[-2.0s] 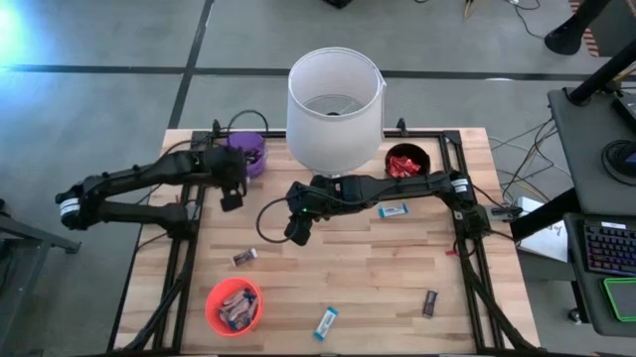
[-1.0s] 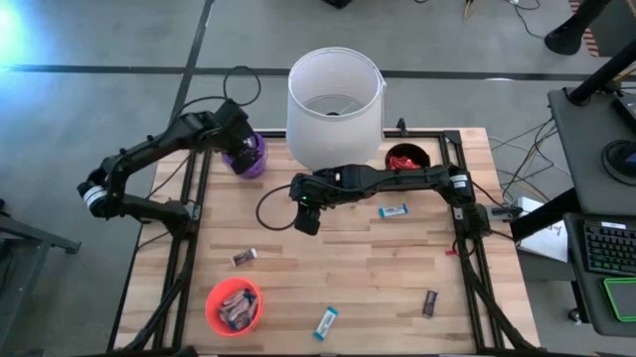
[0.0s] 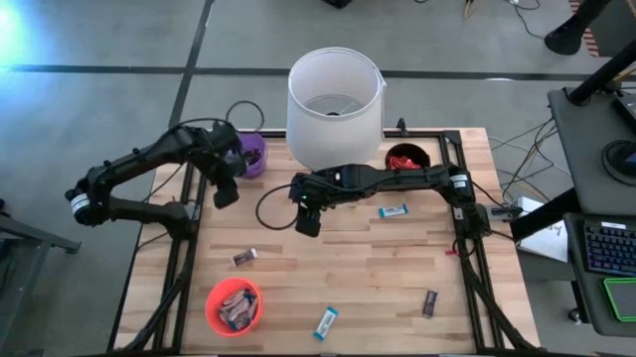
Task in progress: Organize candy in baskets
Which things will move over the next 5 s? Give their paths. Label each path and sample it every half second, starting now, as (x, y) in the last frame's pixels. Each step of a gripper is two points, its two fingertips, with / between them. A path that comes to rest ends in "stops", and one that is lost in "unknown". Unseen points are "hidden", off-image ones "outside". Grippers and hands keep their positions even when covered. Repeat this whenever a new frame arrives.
robot's left gripper: (236, 189)/(238, 196) (238, 199)/(239, 207) (234, 200)/(234, 208) (231, 199)/(231, 207) (234, 200)/(233, 208) stops
robot's right gripper: (300, 210)/(303, 200) (320, 223)/(325, 213) (353, 237)/(357, 227) (374, 235)/(378, 226) (390, 226)/(394, 217) (388, 222)/(389, 213) stops

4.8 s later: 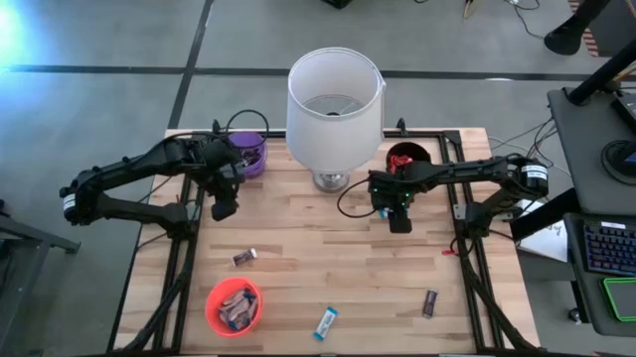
blue and white candy bar: (393, 210) (393, 210) (393, 210) (393, 210) (393, 210) (393, 210) (392, 211) (392, 211) (391, 211) (387, 211) (378, 214)
black basket of red candies: (408, 165) (408, 164) (408, 159) (408, 152) stops

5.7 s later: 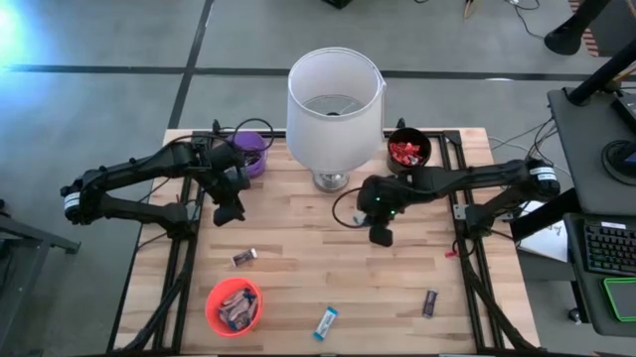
blue and white candy bar: (366, 219) (328, 225) (290, 225) (272, 220) (268, 215) (267, 208) (265, 204) (265, 201) (259, 208) (244, 228) (229, 247)
robot's left gripper: (243, 213)/(243, 219) (249, 216)/(248, 223) (264, 213)/(260, 219) (270, 208)/(264, 215) (265, 209)/(258, 216) (268, 207)/(261, 214) (271, 204)/(265, 211) (270, 207)/(269, 207) (269, 207)/(269, 208) (244, 228)/(243, 228) (228, 251)/(228, 251)
robot's right gripper: (364, 224)/(364, 224) (327, 224)/(327, 224) (282, 225)/(282, 225) (265, 215)/(265, 214) (265, 210)/(265, 210) (265, 205)/(265, 205) (262, 199)/(262, 199) (263, 199)/(263, 199) (264, 203)/(266, 196) (285, 220)/(287, 209) (308, 222)/(312, 212)

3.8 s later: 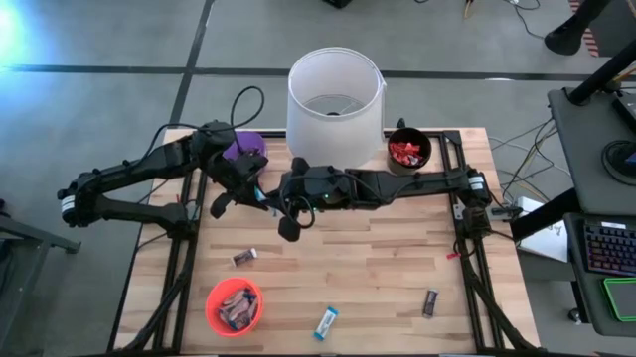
blue and white candy bar: (265, 200) (250, 220) (235, 239) (220, 259) (224, 279) (234, 293) (238, 302) (237, 308) stops
robot's left gripper: (269, 207)/(269, 207) (256, 218)/(256, 218) (232, 244)/(232, 244) (222, 266)/(221, 266) (219, 285)/(218, 285) (233, 299)/(233, 300) (241, 301)/(239, 310) (242, 288)/(239, 299) (232, 261)/(230, 272) (229, 258)/(227, 269) (235, 265)/(234, 275)
robot's right gripper: (263, 200)/(264, 198) (274, 218)/(276, 206) (301, 223)/(304, 212) (322, 229)/(327, 219) (335, 254)/(341, 244) (351, 285)/(357, 274) (378, 296)/(386, 283) (399, 303)/(411, 296) (420, 304)/(433, 303) (424, 309)/(437, 308) (425, 308)/(438, 307)

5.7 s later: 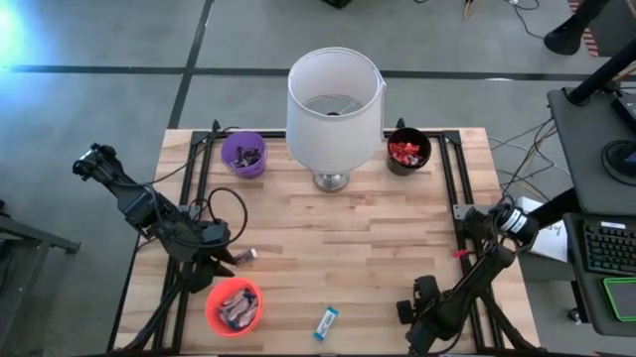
dark brown candy bar: hidden hidden (395, 291) (358, 275) (312, 262) (295, 247) (295, 247) (296, 246) (296, 246) (294, 243) (277, 206)
robot's left gripper: (235, 265)/(234, 275) (235, 265)/(234, 275) (240, 264)/(238, 274) (247, 266)/(244, 276) (255, 262)/(252, 272) (278, 256)/(277, 266) (291, 242)/(291, 251) (298, 239)/(298, 249) (299, 242)/(299, 243) (297, 237)/(297, 238) (279, 201)/(279, 201)
robot's right gripper: (430, 306)/(433, 306) (429, 308)/(429, 308) (394, 299)/(394, 299) (360, 283)/(360, 283) (316, 271)/(316, 271) (297, 256)/(297, 256) (297, 255)/(297, 255) (296, 255)/(297, 255) (297, 253)/(297, 253) (300, 259)/(305, 247) (329, 254)/(335, 243)

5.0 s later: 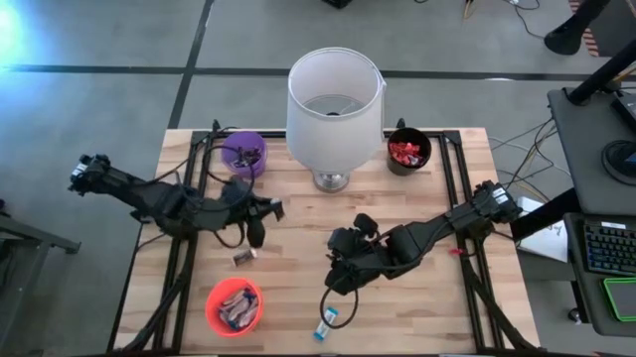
dark brown candy bar: (278, 209) (257, 167) (241, 145) hidden hidden hidden hidden hidden hidden hidden hidden
robot's left gripper: (281, 204)/(281, 204) (258, 159)/(258, 159) (235, 127)/(235, 127) (239, 130)/(240, 130) (250, 142)/(250, 142) (251, 146)/(254, 149) (252, 149)/(257, 155) (245, 145)/(251, 150) stops
robot's right gripper: (328, 254)/(333, 243) (334, 252)/(339, 241) (330, 235)/(336, 225) (329, 226)/(335, 216) (329, 225)/(336, 215) (331, 225)/(337, 215) (333, 243)/(337, 232) (324, 278)/(322, 265) (329, 295)/(323, 284) (327, 314)/(320, 304) (329, 323)/(322, 313)

